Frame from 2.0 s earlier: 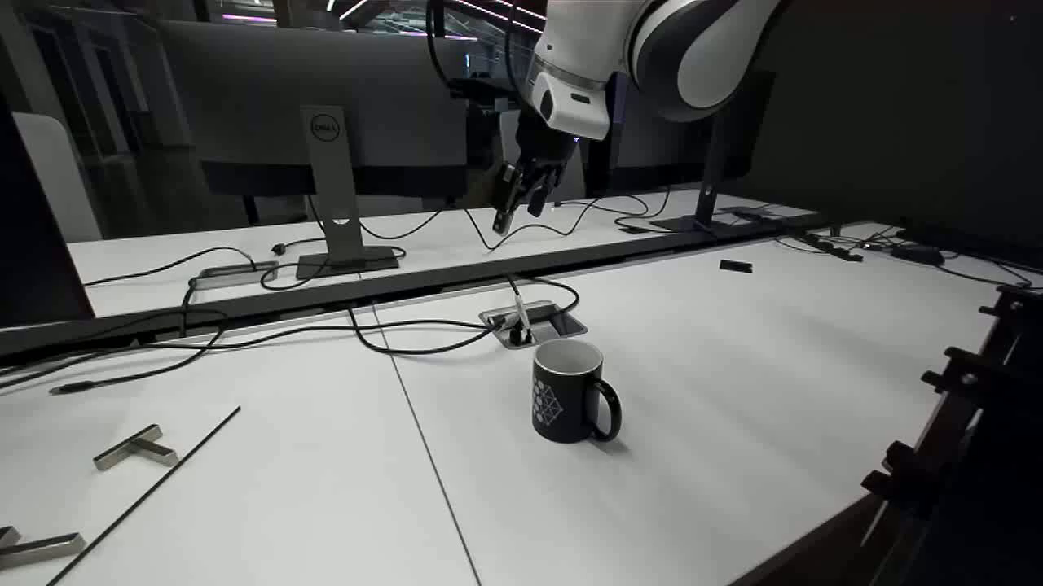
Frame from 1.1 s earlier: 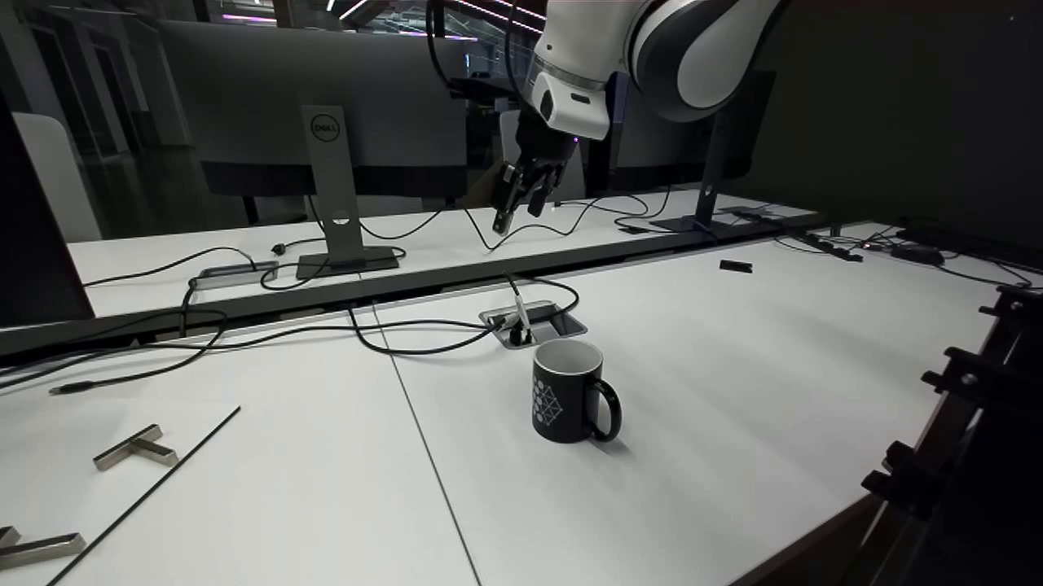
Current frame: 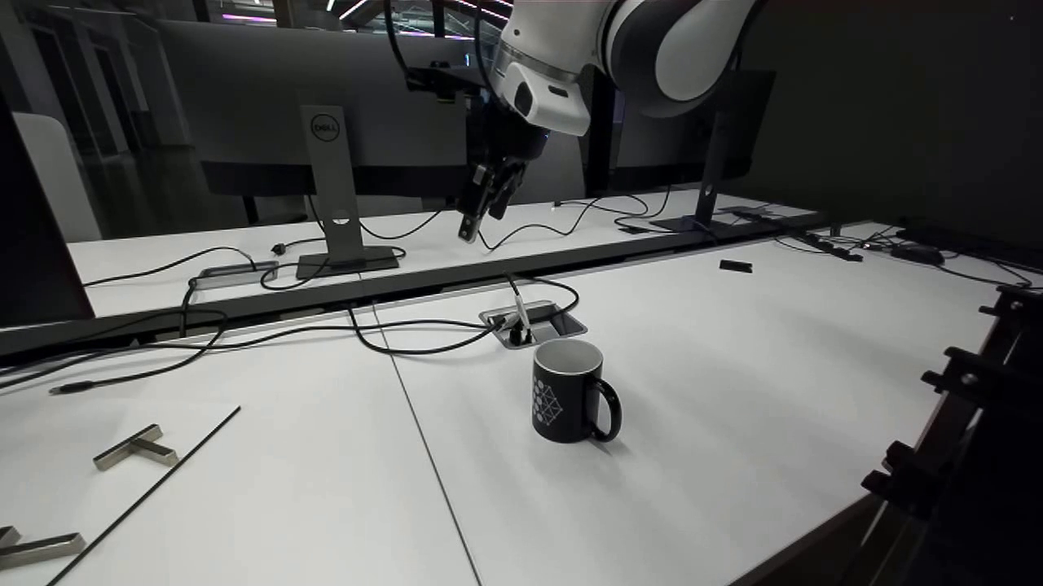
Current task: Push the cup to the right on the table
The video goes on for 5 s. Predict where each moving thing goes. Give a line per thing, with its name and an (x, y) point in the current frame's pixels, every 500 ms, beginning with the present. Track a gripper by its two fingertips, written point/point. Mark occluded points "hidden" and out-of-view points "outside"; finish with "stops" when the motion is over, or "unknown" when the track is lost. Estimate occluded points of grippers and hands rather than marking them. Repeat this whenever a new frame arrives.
gripper: (466, 240)/(493, 217) (436, 283)/(457, 257) (429, 318)/(437, 308) (462, 341)/(462, 341) (478, 346)/(478, 346) (480, 354)/(481, 354) (479, 341)/(480, 341) (477, 344)/(478, 344) (472, 378)/(473, 378) (478, 397)/(479, 397) (504, 403)/(504, 403)

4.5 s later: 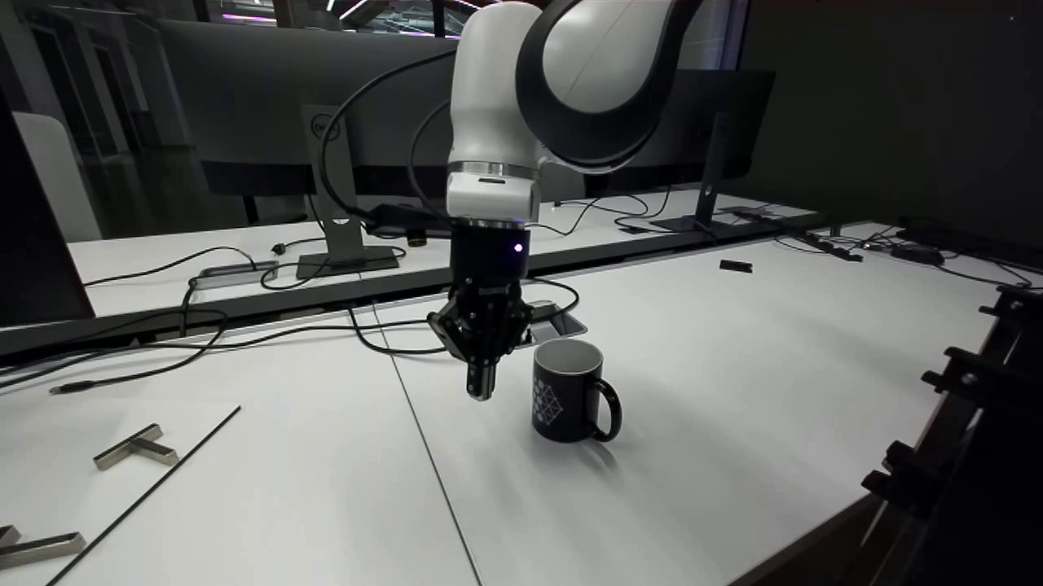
gripper: (480, 398)/(480, 398) (505, 403)/(506, 402) (526, 398)/(526, 397) (541, 398)/(541, 398) (543, 391)/(543, 390) (550, 390)/(551, 390) (568, 395)/(569, 394) (570, 386)/(570, 385) (566, 367)/(566, 367) (563, 360)/(564, 359) (562, 359)/(563, 358)

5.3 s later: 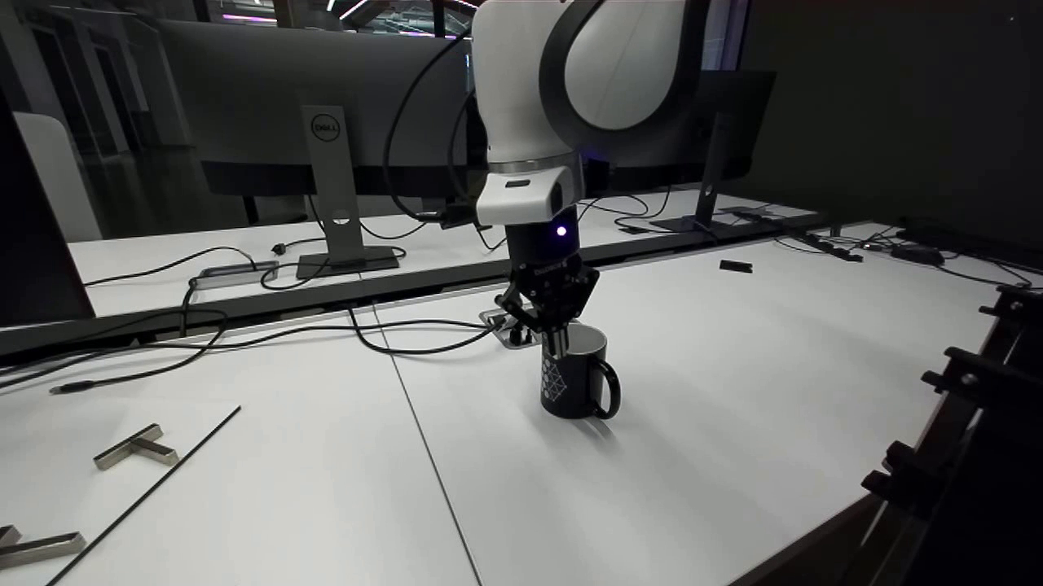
black mug: (577, 371) (577, 371) (577, 371) (578, 371) (578, 371) (581, 369) (586, 366) (589, 363) (591, 361) stops
gripper: (556, 355)/(557, 355) (545, 355)/(545, 355) (543, 364)/(543, 364) (549, 371)/(550, 371) (548, 369)/(548, 369) (549, 366)/(549, 366) (563, 370)/(563, 370) (579, 371)/(579, 371) (581, 368)/(581, 368) (587, 364)/(587, 364) (607, 359)/(608, 359)

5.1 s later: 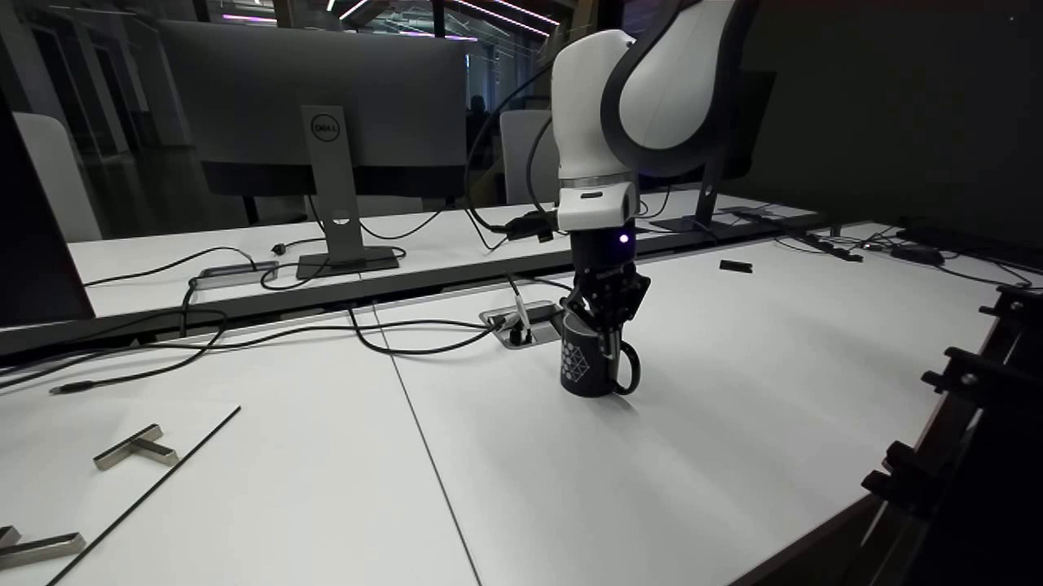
gripper: (610, 355)/(611, 355) (608, 344)/(608, 344) (559, 353)/(559, 353) (579, 345)/(579, 345) (569, 328)/(569, 328) (566, 324)/(566, 324) (554, 340)/(554, 339) (564, 344)/(565, 344) (566, 343)/(566, 343) (574, 354)/(574, 354) (585, 353)/(585, 352)

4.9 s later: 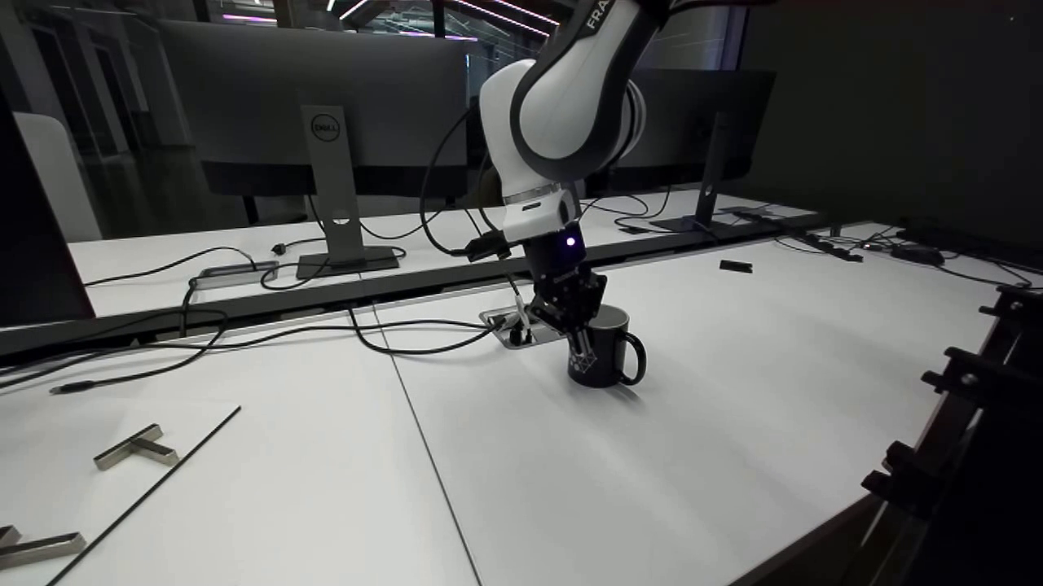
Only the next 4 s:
black mug: (603, 347) (612, 339) (617, 334) stops
gripper: (584, 354)/(584, 353) (596, 344)/(596, 343) (610, 336)/(610, 336) (618, 330)/(618, 330) (615, 310)/(616, 309) (605, 295)/(606, 295) (579, 255)/(579, 255) (569, 252)/(584, 245) (569, 252)/(585, 245)

